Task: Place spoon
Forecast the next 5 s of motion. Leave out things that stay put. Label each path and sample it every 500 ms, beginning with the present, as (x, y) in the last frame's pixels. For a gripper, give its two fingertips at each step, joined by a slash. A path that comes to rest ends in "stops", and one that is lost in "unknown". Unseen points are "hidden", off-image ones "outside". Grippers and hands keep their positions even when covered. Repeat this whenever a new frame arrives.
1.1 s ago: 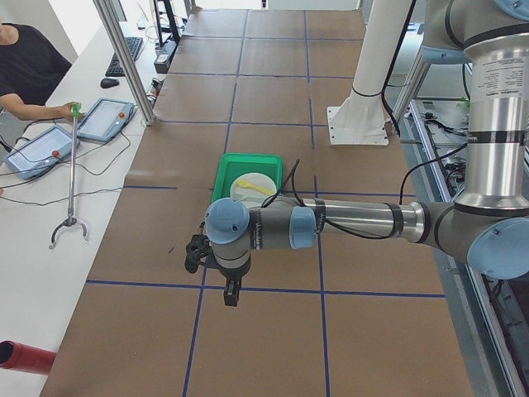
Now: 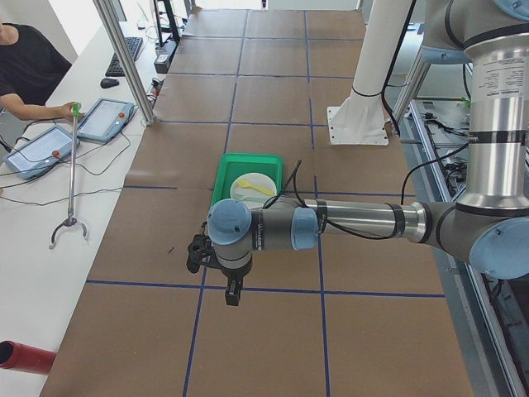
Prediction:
yellow plastic spoon: (255, 187) (255, 187) (255, 187) (255, 187) (255, 187) (255, 187) (255, 187) (255, 186) (255, 182) (255, 178) (255, 172)
robot gripper: (232, 305)/(233, 299) (226, 248)/(228, 243) (225, 203)/(227, 198) (234, 188)/(236, 184) (238, 190)/(241, 185) (242, 191)/(245, 187) (245, 190)/(248, 186) (247, 188)/(250, 185) (248, 184)/(250, 181) (249, 180)/(251, 177) (250, 174)/(251, 172)

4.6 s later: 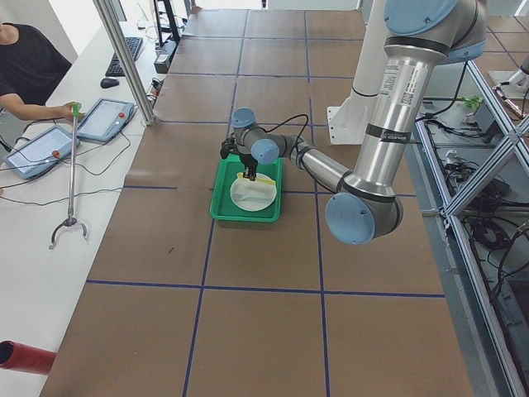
robot gripper: (250, 179)/(251, 177) (250, 173)/(251, 171) (251, 169)/(251, 166) (251, 169)/(251, 166) (240, 170)/(241, 166) (224, 207)/(225, 203) (205, 259)/(207, 254) (201, 298)/(202, 292) (215, 318)/(216, 312) (210, 313)/(211, 307) (208, 310)/(210, 305)

